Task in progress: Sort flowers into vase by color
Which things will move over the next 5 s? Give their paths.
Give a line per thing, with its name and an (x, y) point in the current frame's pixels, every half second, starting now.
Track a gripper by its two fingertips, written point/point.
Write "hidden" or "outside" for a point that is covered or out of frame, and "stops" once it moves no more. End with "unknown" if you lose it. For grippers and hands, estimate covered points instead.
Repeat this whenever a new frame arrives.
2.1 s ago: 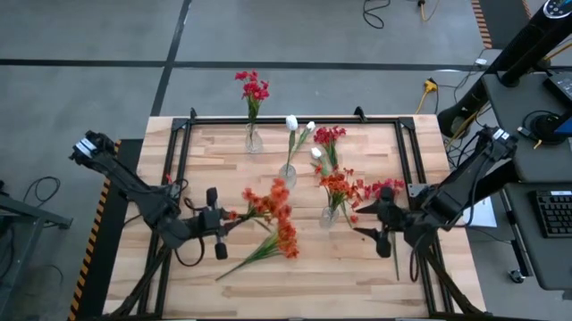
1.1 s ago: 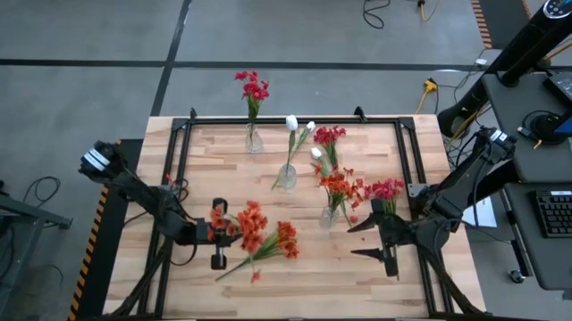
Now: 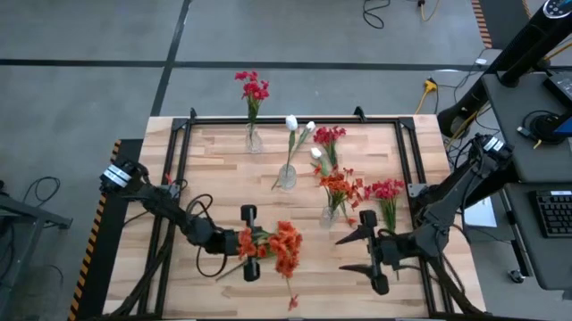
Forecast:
orange flower bunch: (278, 250) (282, 247) (284, 242) (288, 234) (299, 236) (300, 237) (304, 237) (320, 228) (334, 226) (347, 228) (357, 226)
robot's left gripper: (284, 242)/(284, 242) (289, 238)/(289, 238) (291, 234)/(291, 234) (296, 225)/(296, 225) (300, 227)/(300, 227) (300, 227)/(300, 227) (300, 221)/(300, 224) (300, 215)/(302, 228) (300, 226)/(301, 240) (303, 239)/(301, 254) (313, 230)/(312, 243)
robot's right gripper: (337, 268)/(334, 246) (308, 261)/(310, 235) (291, 247)/(293, 223) (286, 238)/(289, 215) (286, 235)/(288, 218) (287, 231)/(288, 222) (287, 228)/(288, 225) (295, 225)/(295, 222) (320, 229)/(320, 226) (334, 243)/(334, 241) (343, 236)/(342, 234)

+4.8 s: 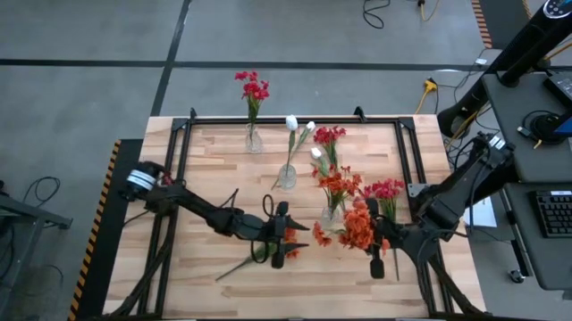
robot's left gripper: (311, 230)/(310, 244) (311, 218)/(313, 235) (313, 211)/(316, 233) (322, 209)/(326, 229) (321, 205)/(326, 225) (326, 207)/(331, 226) (327, 204)/(332, 223) stops

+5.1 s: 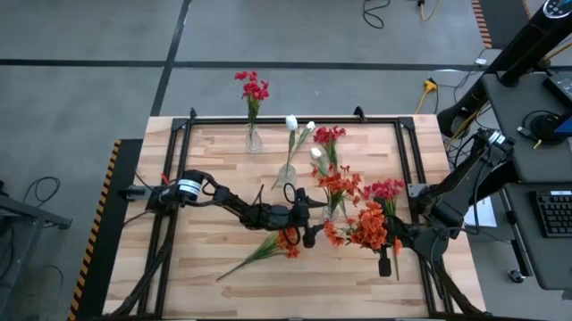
orange flower bunch: (366, 228) (362, 225) (351, 209) (345, 203) (343, 200) (342, 197) (343, 197) (345, 197) (348, 196) stops
robot's right gripper: (346, 237)/(346, 235) (340, 231)/(340, 229) (330, 211)/(331, 209) (330, 207)/(330, 204) (329, 203)/(329, 201) (330, 200)/(331, 198) stops

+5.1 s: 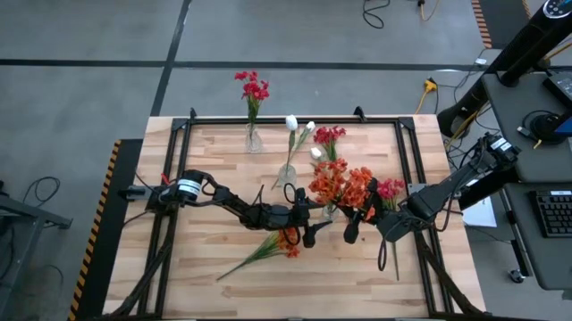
robot's right gripper: (332, 199)/(333, 198) (332, 198)/(333, 196) (332, 200)/(333, 199) (330, 204)/(331, 203) (329, 208)/(330, 207) (329, 208)/(330, 206) (328, 211)/(331, 204) (327, 213)/(332, 202) stops

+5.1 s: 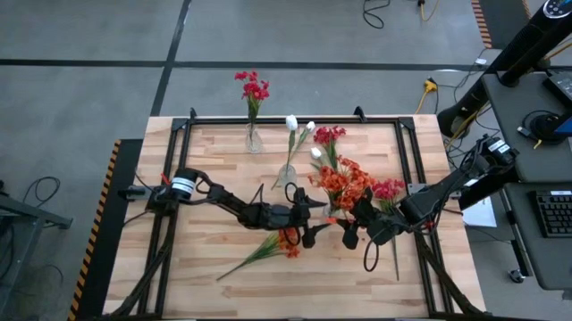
robot's left gripper: (328, 205)/(332, 223) (328, 206)/(332, 224) (327, 206)/(331, 224) (327, 206)/(331, 225) (327, 207)/(331, 225) (327, 207)/(331, 225) (327, 207)/(330, 225) (326, 207)/(330, 225) (318, 208)/(320, 226) (286, 206)/(286, 225) (258, 201)/(260, 220)
robot's right gripper: (330, 216)/(334, 205) (331, 217)/(335, 206) (331, 218)/(335, 207) (333, 218)/(336, 206) (333, 218)/(337, 206) (333, 219)/(337, 208) (336, 219)/(339, 207) (343, 218)/(346, 206) (357, 221)/(361, 211) (361, 222)/(366, 212) (379, 229)/(387, 223)

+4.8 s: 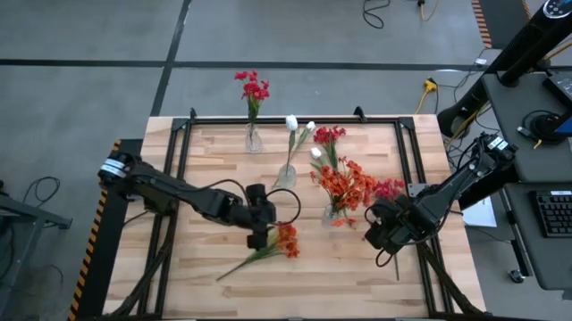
red flower bunch: (387, 210) (387, 210) (387, 210) (386, 211) (384, 213) (380, 217) (376, 242) (352, 259) (316, 259) (290, 259) (264, 258)
robot's left gripper: (272, 206)/(272, 224) (250, 201)/(251, 220) (248, 195)/(251, 214) (247, 189)/(252, 207) (249, 189)/(254, 208) (250, 189)/(256, 208) (252, 189)/(257, 208) (259, 197)/(260, 218) (270, 213)/(268, 236) (286, 236)/(281, 261) (285, 250)/(277, 275)
robot's right gripper: (373, 225)/(380, 217) (384, 227)/(393, 222) (385, 225)/(399, 219) (384, 225)/(395, 221) (388, 224)/(390, 224) (389, 230)/(390, 230) (398, 260)/(398, 259) (369, 272)/(368, 271) (313, 262)/(313, 261) (274, 257)/(274, 256) (273, 252)/(273, 251)

